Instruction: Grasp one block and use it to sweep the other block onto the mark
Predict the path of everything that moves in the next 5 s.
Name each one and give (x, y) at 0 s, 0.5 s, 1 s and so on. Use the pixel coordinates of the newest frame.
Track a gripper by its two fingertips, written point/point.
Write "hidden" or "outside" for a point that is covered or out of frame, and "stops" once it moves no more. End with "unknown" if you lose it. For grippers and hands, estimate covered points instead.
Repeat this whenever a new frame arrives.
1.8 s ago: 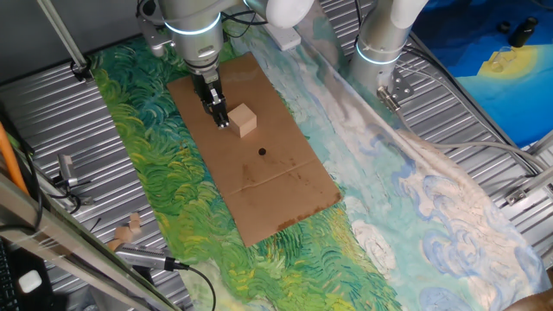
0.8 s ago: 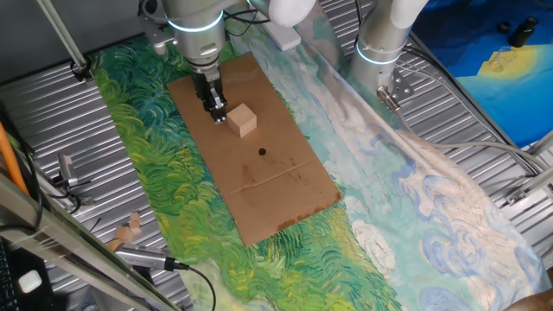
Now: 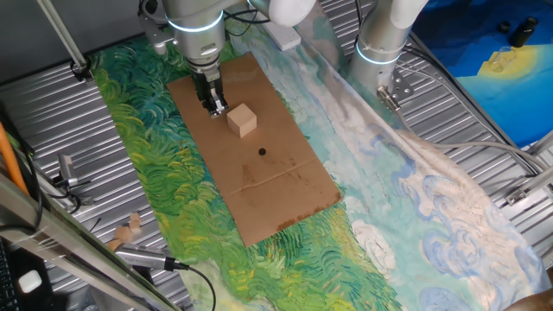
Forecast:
gripper: (214, 115)/(214, 115) (214, 115)/(214, 115) (214, 115)/(214, 115) (214, 115)/(214, 115) (214, 115)/(214, 115) (214, 115)/(214, 115) (214, 115)/(214, 115) (214, 115)/(214, 115) (214, 111)/(214, 111) (210, 98)/(210, 98) (211, 83)/(211, 83)

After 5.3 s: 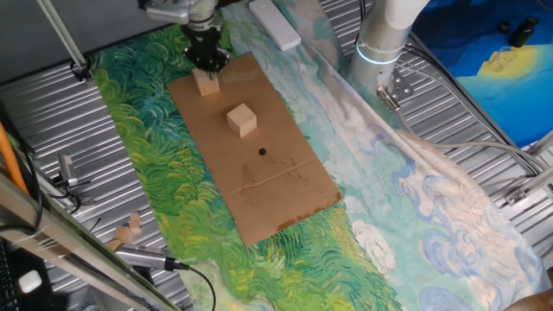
gripper: (213, 77)/(213, 77) (214, 76)/(214, 76) (214, 76)/(214, 76) (213, 76)/(213, 76) (214, 76)/(214, 76) (215, 71)/(209, 70) (216, 65)/(203, 64) (214, 60)/(198, 62) (207, 60)/(187, 64) (209, 64)/(189, 68) (210, 70)/(191, 73)

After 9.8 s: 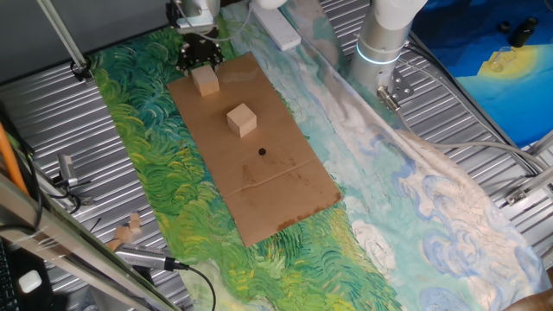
wooden block: (206, 80) (205, 80) (202, 84) (203, 86) (205, 90) (209, 94) stops
gripper: (213, 72)/(188, 77) (213, 75)/(188, 79) (212, 79)/(190, 83) (211, 83)/(193, 86) (214, 85)/(195, 88) (217, 90)/(198, 92) (220, 94)/(201, 96) stops

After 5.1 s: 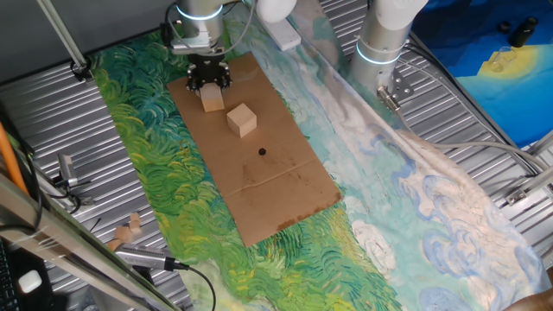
wooden block: (212, 97) (213, 97) (213, 96) (216, 94) (219, 93) (224, 101) (228, 109) (232, 115) (234, 125) (235, 131) (235, 131)
wooden block: (242, 120) (242, 120) (242, 120) (242, 120) (242, 120) (243, 121) (245, 125) (250, 133) (254, 142) (257, 147) (257, 147)
gripper: (221, 94)/(202, 96) (221, 93)/(202, 96) (221, 93)/(202, 96) (224, 89)/(206, 93) (228, 90)/(209, 94) (233, 97)/(214, 101) (237, 104)/(217, 108) (241, 110)/(222, 114) (243, 120)/(224, 123) (245, 126)/(225, 129) (245, 126)/(225, 129)

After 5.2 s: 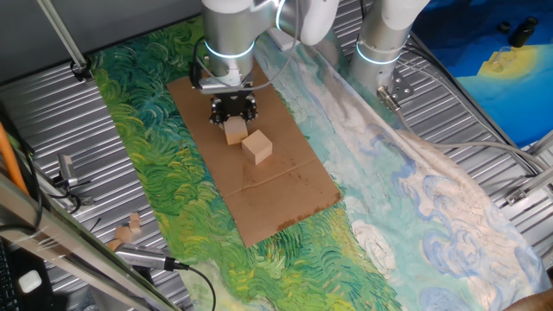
wooden block: (235, 130) (226, 133) (225, 135) (230, 135) (232, 135) (231, 128) (234, 124) (238, 123) stops
gripper: (245, 125)/(225, 128) (235, 127)/(215, 130) (234, 130)/(214, 132) (242, 131)/(222, 131) (243, 130)/(223, 131) (240, 121)/(220, 122) (243, 120)/(223, 122) (249, 120)/(229, 121) stops

